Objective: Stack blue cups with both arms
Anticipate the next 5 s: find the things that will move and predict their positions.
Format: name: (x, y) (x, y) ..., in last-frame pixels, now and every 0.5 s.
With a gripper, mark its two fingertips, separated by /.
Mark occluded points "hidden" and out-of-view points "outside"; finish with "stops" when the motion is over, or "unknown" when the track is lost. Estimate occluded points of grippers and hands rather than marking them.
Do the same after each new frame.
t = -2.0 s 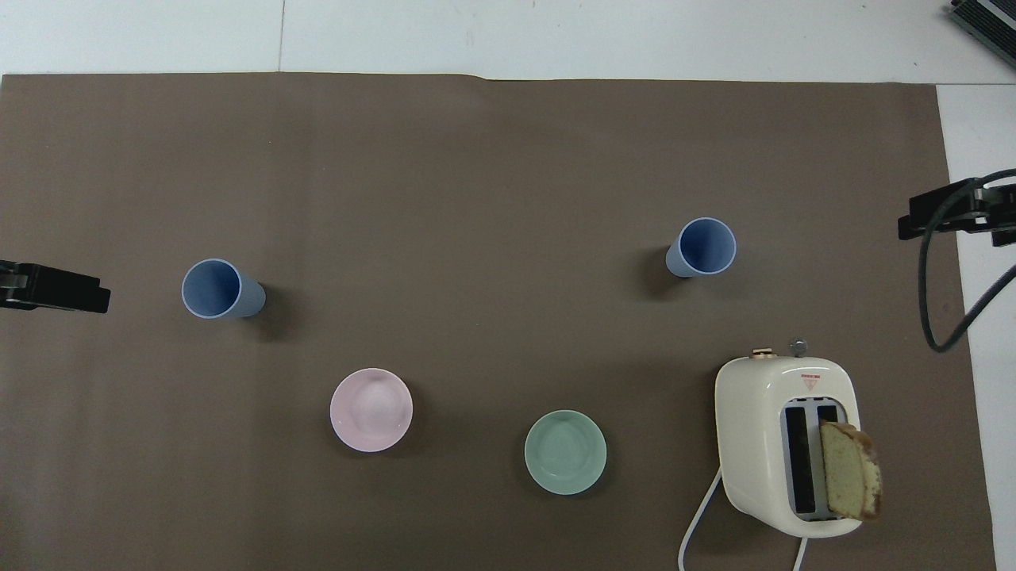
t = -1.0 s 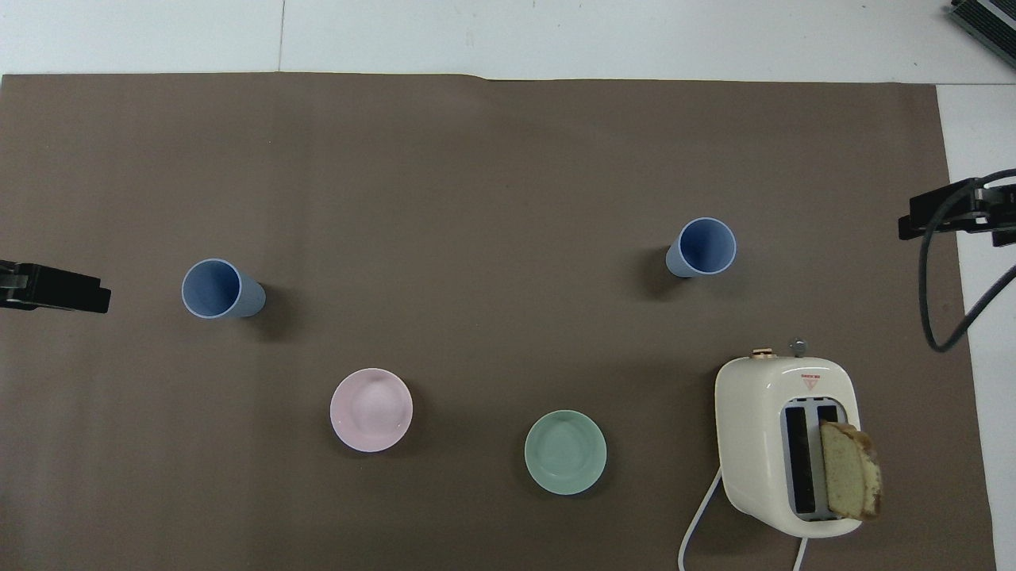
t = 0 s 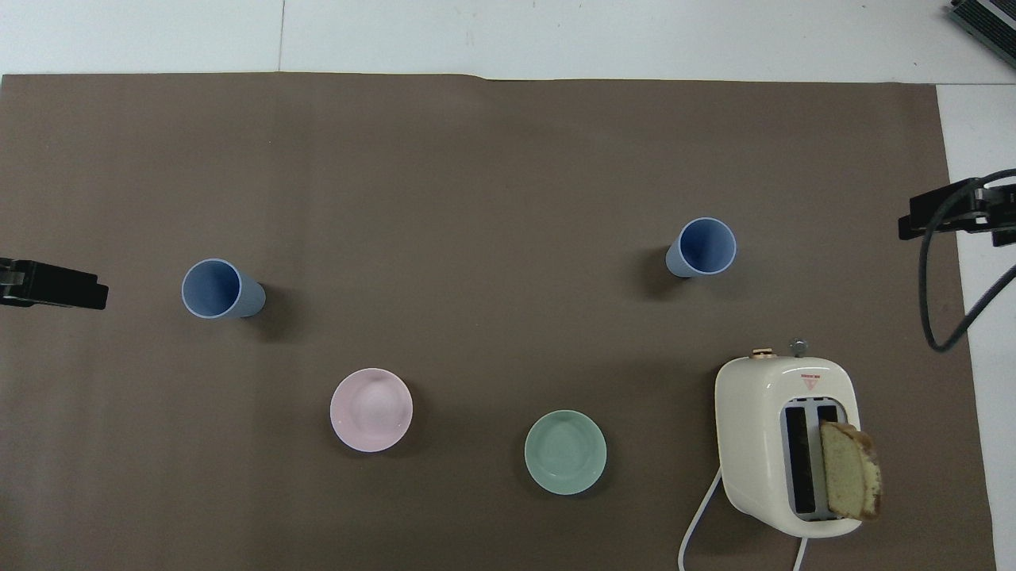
blue cup: (222, 290) (222, 290) (222, 290) (222, 290) (222, 290) (217, 269) (303, 248) (406, 240) (472, 247) (478, 256) (477, 259)
robot's left gripper: (95, 295)/outside (133, 282)/(50, 281) (170, 277)/(100, 279) (204, 283)/(142, 287) (201, 293)/(177, 296) (186, 272)/(183, 273) (265, 250)/(262, 251) (393, 249)/(390, 250) (444, 254)/(442, 255) (455, 266)/(452, 267) (455, 262)/(441, 266)

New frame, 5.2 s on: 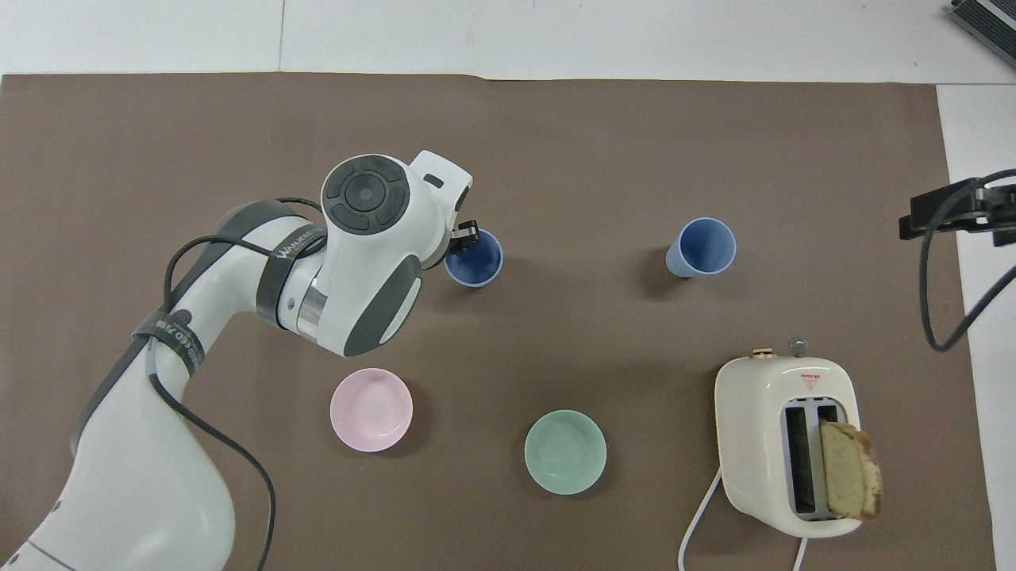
blue cup: (700, 249) (700, 249) (700, 249) (700, 249) (700, 249) (700, 249) (700, 249) (706, 236) (669, 214) (594, 203) (519, 214)
robot's left gripper: (453, 247)/(416, 257) (383, 227)/(317, 237) (285, 238)/(211, 238) (210, 254)/(129, 250) (161, 267)/(71, 260) (130, 280)/(31, 272) (103, 279)/(3, 275) (85, 281)/outside stops
robot's right gripper: (991, 233)/(903, 227) (972, 219)/(888, 213) (884, 219)/(812, 217) (808, 211)/(746, 211) (778, 223)/(719, 228) (764, 241)/(708, 249) (734, 247)/(716, 249) (728, 237)/(724, 237) (708, 209)/(705, 209) (628, 207)/(624, 207) (548, 218)/(544, 217)

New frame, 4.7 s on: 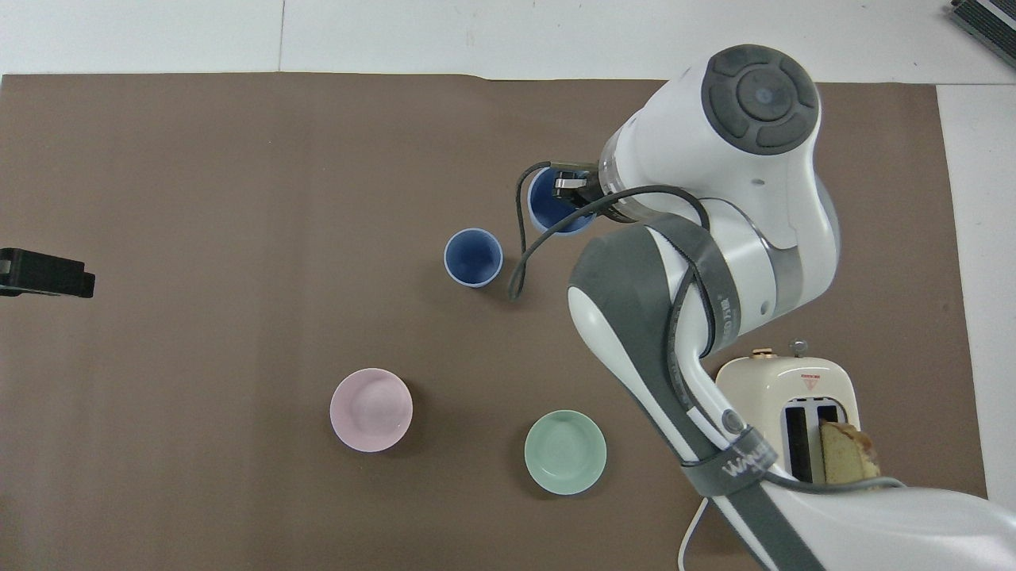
blue cup: (560, 201) (497, 221) (464, 239) (468, 239) (473, 239) (472, 244) (473, 249) stops
robot's right gripper: (594, 208)/(590, 208) (530, 227)/(526, 226) (495, 251)/(491, 250) (503, 247)/(499, 247) (506, 249)/(502, 248) (502, 251)/(499, 250) (504, 256)/(500, 255) (511, 259)/(494, 256) (529, 258)/(485, 250) (637, 222)/(569, 214) (757, 199)/(683, 198)

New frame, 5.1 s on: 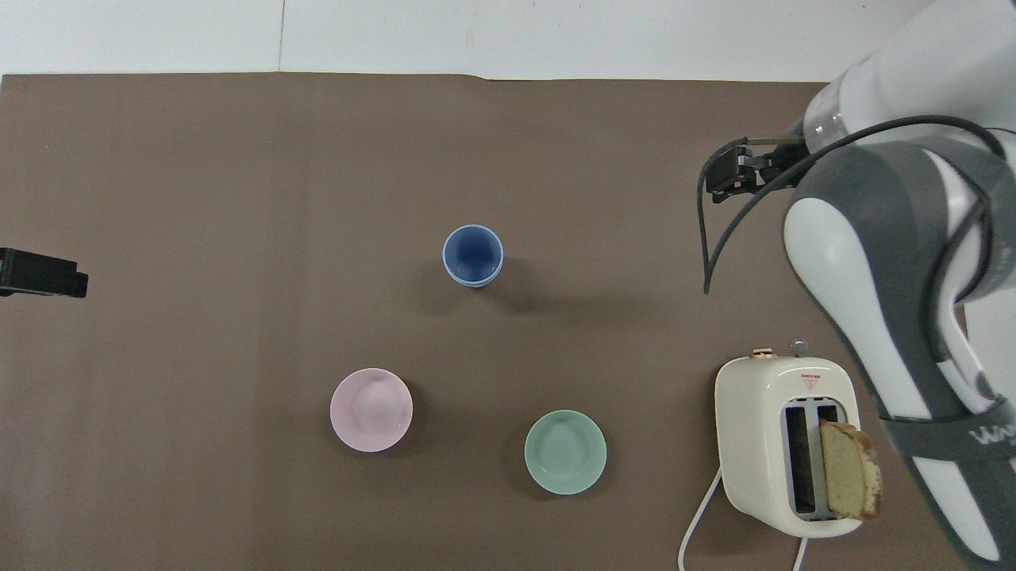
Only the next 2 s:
robot's right gripper: (789, 196)/(713, 194) (895, 209)/(809, 212) (1014, 224)/(918, 221) outside/(950, 238) outside/(932, 239)

